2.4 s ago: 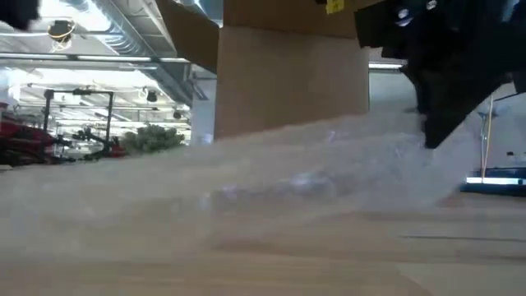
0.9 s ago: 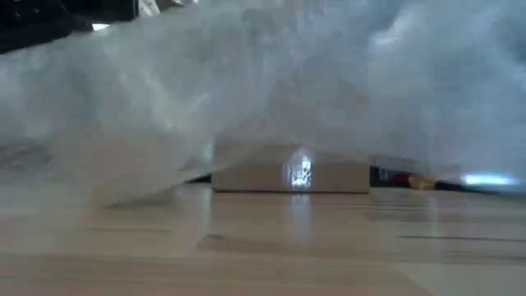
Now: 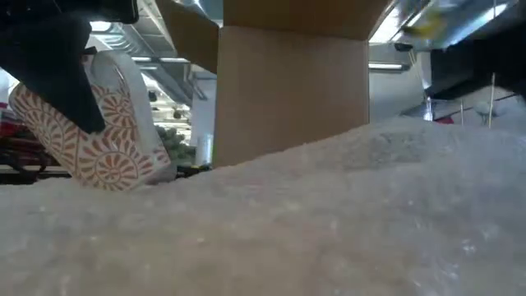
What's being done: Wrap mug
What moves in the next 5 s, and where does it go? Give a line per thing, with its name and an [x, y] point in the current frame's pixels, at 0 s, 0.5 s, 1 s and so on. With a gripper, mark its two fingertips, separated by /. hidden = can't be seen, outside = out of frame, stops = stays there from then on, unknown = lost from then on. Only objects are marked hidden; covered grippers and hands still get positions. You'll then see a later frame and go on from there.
orange patterned white mug: [92, 126] [92, 126] [92, 126] [91, 126] [90, 126] [89, 125] [88, 124] [86, 124] [84, 124] [149, 96] [230, 62]
clear bubble wrap sheet: [288, 218] [288, 218] [291, 215] [294, 212] [289, 217] [295, 210] [291, 213] [278, 225] [265, 234] stops
left gripper: [97, 132]/[92, 122] [98, 130]/[93, 121] [99, 129]/[94, 119] [99, 126]/[94, 116] [96, 125]/[91, 115] [95, 125]/[90, 115] [94, 124]/[89, 114] [93, 124]/[88, 114] [92, 123]/[87, 113] [159, 79]/[153, 72] [243, 24]/[236, 21]
right gripper: outside outside [478, 131]/[496, 135] [472, 116]/[485, 120] [481, 130]/[497, 131] [463, 123]/[477, 126] [454, 137]/[466, 140] [494, 160]/[513, 164] [477, 178]/[518, 182] [481, 163]/[520, 165] [496, 141]/[524, 138]

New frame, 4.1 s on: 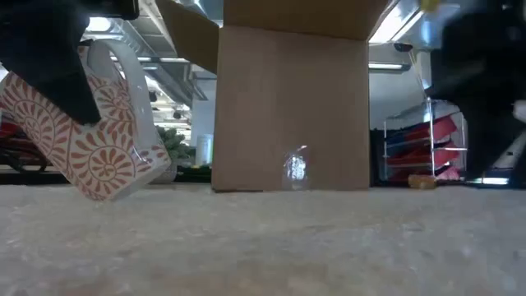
orange patterned white mug: [84, 124] [165, 89] [247, 55] [249, 88] [259, 117] [291, 121] [293, 124] stops
clear bubble wrap sheet: [263, 235] [263, 235] [263, 235] [263, 235] [263, 235] [263, 235] [263, 235] [263, 235] [283, 220] [308, 201] [257, 146]
left gripper: [92, 123]/[87, 113] [176, 68]/[170, 62] [260, 13]/[253, 10] [258, 73]/[251, 67] [259, 105]/[250, 99] [285, 86]/[273, 85] outside [90, 104]/[56, 92] [124, 114]/[102, 91] [166, 127]/[160, 89] [226, 114]/[197, 91]
right gripper: [470, 181]/[516, 186] [484, 158]/[521, 159] [498, 136]/[524, 133] [524, 117]/[524, 114] [522, 121]/[524, 119] [520, 121]/[524, 119] outside outside outside [501, 53]/[514, 58] [440, 8]/[452, 10]

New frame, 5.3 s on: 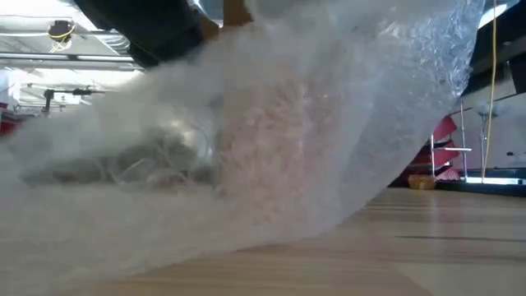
orange patterned white mug: [293, 125] [293, 125] [292, 124] [292, 123] [274, 120] [256, 132] [238, 154] [219, 160] [255, 143] [267, 129] [266, 127]
clear bubble wrap sheet: [242, 144] [251, 144] [257, 146] [259, 146] [215, 127] [196, 118] [194, 116] [289, 168] [312, 178] [293, 157] [312, 160]
left gripper: [238, 89]/[210, 78] [284, 21]/[255, 21] [298, 62]/[267, 68] [304, 78]/[271, 86] [257, 102]/[224, 107] [237, 104]/[205, 108] [235, 93]/[205, 97] [188, 50]/[165, 49] [193, 125]/[176, 127] [214, 166]/[194, 172] [118, 74]/[72, 81]
right gripper: outside outside outside outside [329, 21]/[341, 21] [337, 38]/[348, 39] [351, 68]/[361, 70] outside [353, 70]/[363, 74] [311, 47]/[323, 51] [292, 45]/[304, 48]

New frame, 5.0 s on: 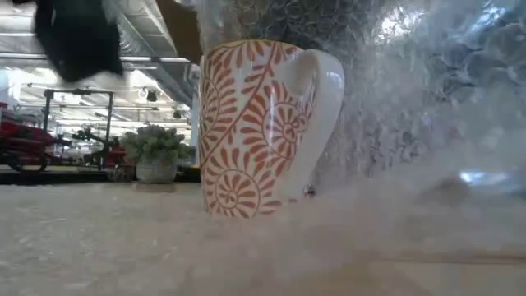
orange patterned white mug: [266, 127] [266, 127] [279, 129] [282, 128] [284, 128] [293, 129] [306, 128] [302, 125] [301, 125] [304, 126] [309, 126]
left gripper: [118, 74]/[72, 81] [238, 58]/[205, 74] [267, 66]/[238, 74] [269, 66]/[241, 74] [270, 66]/[242, 74] [275, 62]/[247, 72] [282, 60]/[255, 72] [284, 59]/[256, 74] [284, 59]/[256, 74] [285, 59]/[258, 74] [291, 54]/[262, 72]
right gripper: [292, 45]/[304, 48] [292, 45]/[304, 48] [292, 43]/[304, 45] [289, 40]/[301, 42] [279, 37]/[292, 39] [251, 35]/[263, 37] [244, 30]/[256, 32] [236, 25]/[248, 28] [234, 25]/[247, 27] [231, 21]/[243, 24] [216, 24]/[228, 27]

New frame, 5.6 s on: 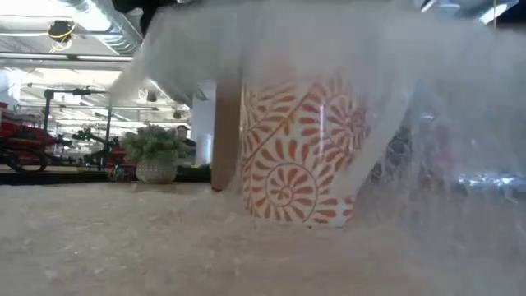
orange patterned white mug: [316, 125] [316, 125] [318, 125] [318, 125] [318, 125] [326, 125] [328, 125] [331, 125] [335, 125] stops
left gripper: [300, 45]/[267, 70] [300, 45]/[267, 70] [300, 45]/[267, 70] [300, 45]/[267, 70] [300, 45]/[267, 70] [302, 43]/[271, 66] [304, 43]/[273, 67] [305, 43]/[274, 67] stops
right gripper: [196, 29]/[205, 33] [193, 35]/[203, 39] [193, 35]/[203, 39] [193, 35]/[203, 39] [193, 35]/[203, 39] [193, 32]/[203, 36] [193, 33]/[203, 37] [196, 31]/[207, 36] [286, 37]/[299, 46] [448, 51]/[464, 67] [289, 35]/[303, 46]

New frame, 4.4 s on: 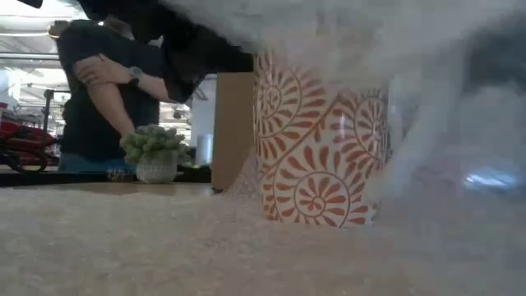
left gripper: [306, 45]/[278, 67] [306, 45]/[278, 67] [306, 45]/[278, 67] [305, 45]/[277, 67] [305, 44]/[276, 66] [304, 43]/[275, 66] outside outside outside outside [136, 140]/[119, 141]
right gripper: [468, 53]/[485, 70] [310, 37]/[324, 48] [226, 36]/[238, 41] [228, 41]/[241, 42] [233, 31]/[245, 36] [238, 22]/[250, 30] outside outside outside outside outside

